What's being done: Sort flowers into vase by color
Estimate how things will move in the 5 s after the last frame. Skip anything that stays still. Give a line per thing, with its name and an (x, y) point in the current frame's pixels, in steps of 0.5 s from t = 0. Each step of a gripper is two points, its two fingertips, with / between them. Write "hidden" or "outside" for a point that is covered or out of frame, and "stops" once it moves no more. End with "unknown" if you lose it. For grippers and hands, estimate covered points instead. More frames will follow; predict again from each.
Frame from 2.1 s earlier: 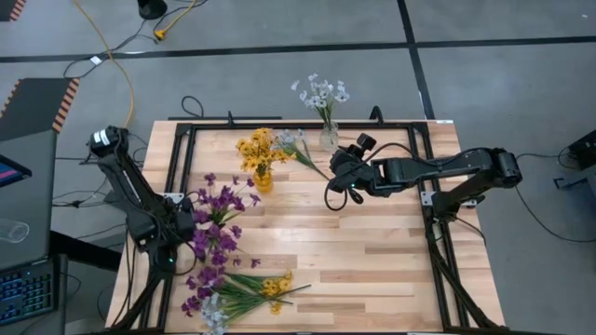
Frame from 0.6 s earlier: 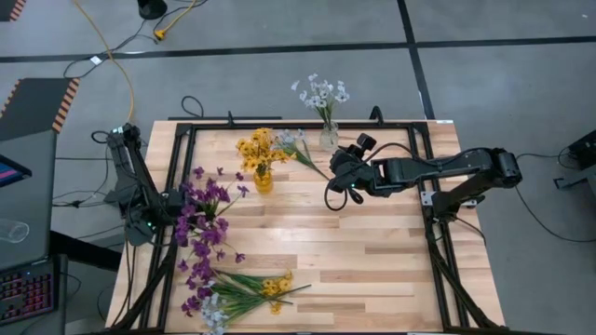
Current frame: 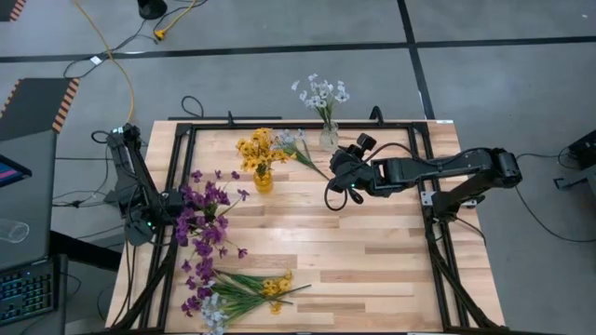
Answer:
robot's left gripper: (215, 207)/(216, 217) (209, 207)/(209, 218) (199, 210)/(197, 219) (190, 196)/(188, 205) (186, 180)/(183, 189) (184, 142)/(185, 151) (184, 141)/(185, 150) (186, 145)/(187, 154) (187, 146)/(188, 155) (188, 161)/(188, 172) (201, 175)/(203, 186)
robot's right gripper: (333, 154)/(339, 146) (333, 154)/(339, 146) (333, 155)/(338, 147) (332, 155)/(338, 147) (330, 159)/(334, 151) (325, 151)/(331, 144) (309, 151)/(315, 145) (304, 158)/(309, 153) (304, 161)/(309, 156) stops

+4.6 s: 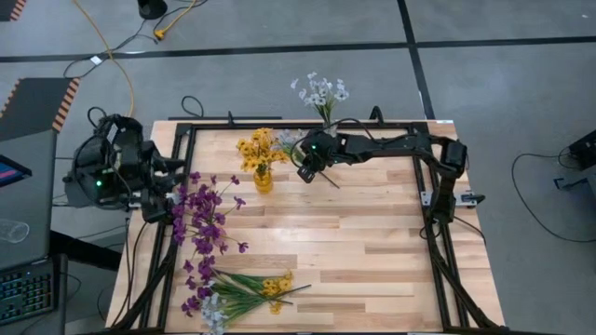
white flower bunch: (302, 154) (302, 154) (302, 154) (302, 154) (302, 154) (302, 154) (303, 152) (303, 152) (303, 151) (303, 137) (310, 123)
robot's left gripper: (188, 164)/(189, 175) (205, 175)/(209, 185) (217, 165)/(219, 177) (241, 150)/(243, 162) (234, 128)/(237, 140) (231, 124)/(234, 136) (213, 122)/(217, 133) (202, 143)/(206, 154) (196, 154)/(199, 164) (206, 160)/(209, 169) (206, 160)/(209, 169)
robot's right gripper: (301, 163)/(306, 158) (301, 166)/(305, 160) (300, 168)/(304, 162) (301, 167)/(305, 161) (307, 168)/(312, 162) (310, 168)/(315, 163) (311, 170)/(312, 169) (310, 169)/(310, 169) (314, 169)/(315, 168) (319, 157)/(319, 156) (322, 135)/(322, 134)

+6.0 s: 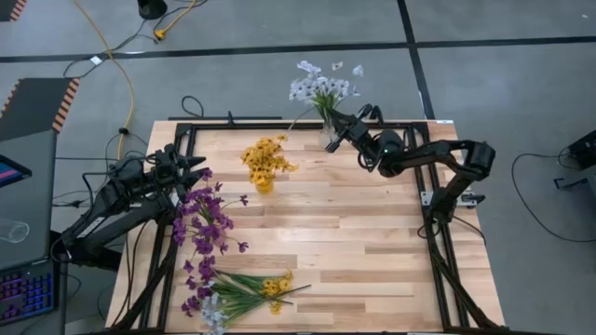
white flower bunch: (326, 97) (324, 100) (311, 107) (301, 124) (299, 139) (310, 132) (314, 133) (309, 143) (308, 149) (304, 150) (301, 146)
robot's left gripper: (206, 160)/(209, 169) (206, 160)/(209, 169) (206, 159)/(209, 168) (206, 159)/(209, 168) (206, 159)/(209, 168) (206, 159)/(209, 168) (206, 159)/(209, 168) (206, 159)/(209, 168) (206, 159)/(209, 168) (206, 159)/(209, 167) (203, 147)/(206, 155)
robot's right gripper: (327, 109)/(328, 108) (329, 106)/(330, 105) (316, 120)/(317, 119) (313, 136)/(313, 135) (314, 149)/(315, 148) (326, 142)/(327, 142) (335, 138)/(335, 137) (320, 159)/(321, 158) (323, 161)/(323, 160) (320, 158)/(320, 157) (316, 155)/(317, 153)

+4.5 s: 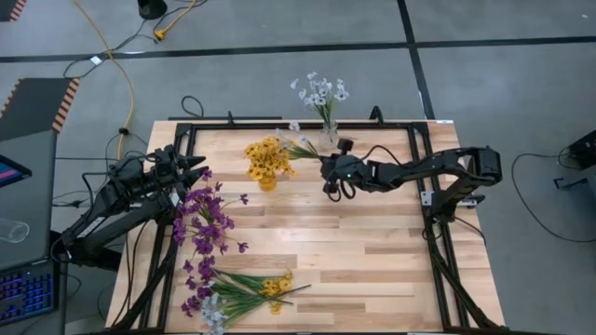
white flower bunch: (304, 150) (301, 146) (301, 146) (305, 151) (310, 156) (315, 159) (315, 156) (319, 166) stops
robot's left gripper: (206, 159)/(209, 167) (203, 147)/(206, 155) (230, 142)/(233, 150) (228, 140)/(232, 149) (222, 142)/(225, 152) stops
robot's right gripper: (320, 158)/(320, 157) (316, 155)/(317, 153) (316, 155)/(317, 153) (320, 158)/(321, 156) (324, 161)/(325, 159) (329, 164)/(329, 162) (332, 160)/(332, 158) (339, 167)/(340, 159) (334, 173)/(335, 165) (332, 169)/(334, 161) (327, 176)/(331, 165)

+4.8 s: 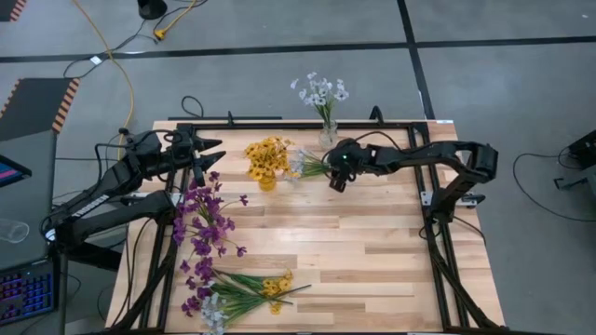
white flower bunch: (319, 167) (319, 167) (319, 168) (323, 168) (335, 163) (346, 158) (346, 142) (349, 122) (352, 109) (343, 104) (332, 99)
robot's right gripper: (328, 172)/(332, 162) (321, 175)/(324, 165) (328, 175)/(329, 172) (331, 177)/(331, 176) (340, 170)/(340, 169) (355, 170)/(356, 169) (355, 160)/(356, 159) (350, 142)/(351, 141) (345, 124)/(345, 123) (331, 112)/(332, 111) (323, 106)/(324, 105)

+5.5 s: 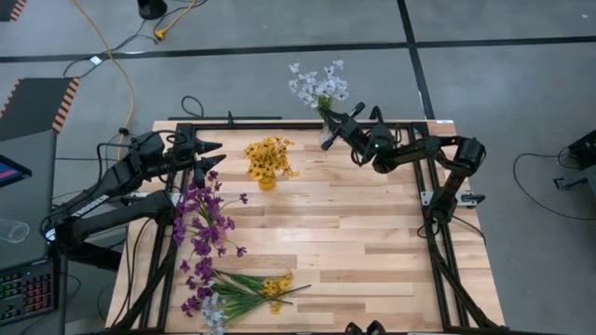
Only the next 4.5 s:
white flower bunch: (320, 95) (318, 97) (315, 98) (315, 101) (318, 104) (320, 107) stops
robot's left gripper: (222, 146)/(225, 155) (222, 146)/(225, 155) (222, 146)/(225, 155) (222, 147)/(226, 156) (222, 147)/(226, 156) (222, 147)/(226, 156) (222, 147)/(226, 156) (222, 147)/(225, 156) (206, 148)/(209, 158) (198, 160)/(200, 170)
robot's right gripper: (321, 108)/(321, 108) (319, 112)/(319, 111) (317, 114)/(319, 111) (318, 114)/(322, 110) (319, 119)/(328, 111) (327, 118)/(337, 112) (327, 126)/(337, 120) (330, 132)/(340, 126) (318, 156)/(328, 149) (301, 201)/(308, 190)

